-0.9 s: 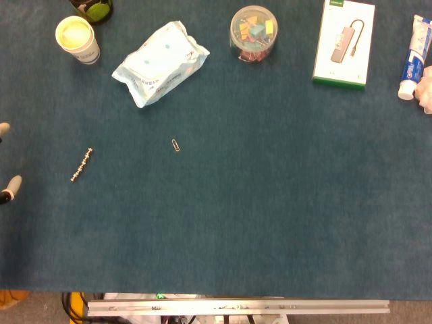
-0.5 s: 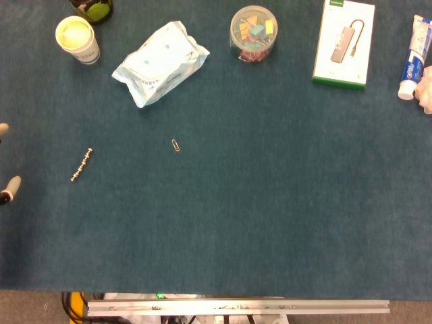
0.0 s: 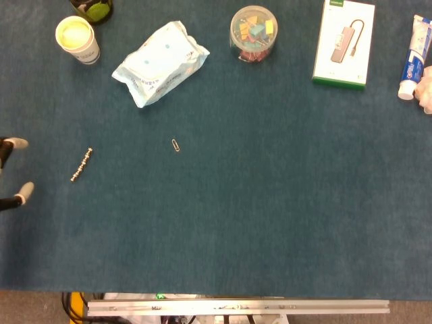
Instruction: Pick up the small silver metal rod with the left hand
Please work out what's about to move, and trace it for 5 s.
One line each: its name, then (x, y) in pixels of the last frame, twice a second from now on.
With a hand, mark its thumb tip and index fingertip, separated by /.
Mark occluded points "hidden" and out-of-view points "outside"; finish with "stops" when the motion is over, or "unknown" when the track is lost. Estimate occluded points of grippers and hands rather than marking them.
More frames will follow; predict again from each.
small silver beaded metal rod: (82, 165) (82, 165) (82, 165) (82, 165) (82, 165) (78, 160) (77, 155) (77, 152) (77, 150) (78, 144) (78, 143)
left robot hand: (30, 185)/(26, 144) (72, 191)/(71, 151) (80, 188)/(80, 149) (83, 187)/(80, 158) (83, 181)/(79, 153) (74, 170)/(69, 143) (72, 164)/(67, 136) (70, 163)/(64, 135) (67, 157)/(61, 130) (71, 147)/(65, 121) (74, 152)/(69, 126)

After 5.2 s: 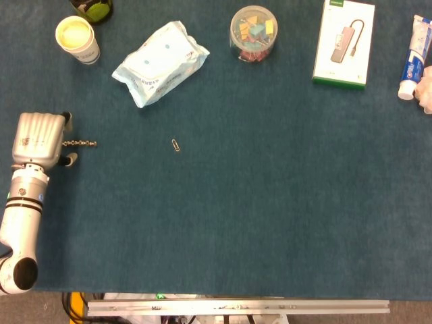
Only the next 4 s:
small silver beaded metal rod: (78, 143) (78, 143) (78, 143) (78, 143) (78, 143) (78, 143) (77, 142) (79, 138) (75, 135)
left robot hand: (75, 155)/(70, 129) (73, 148)/(68, 134) (72, 148)/(69, 134) (71, 148)/(68, 136) (69, 147)/(67, 138) (69, 147)/(67, 139) (68, 145)/(66, 138) (70, 143)/(67, 136) (73, 137)/(70, 131)

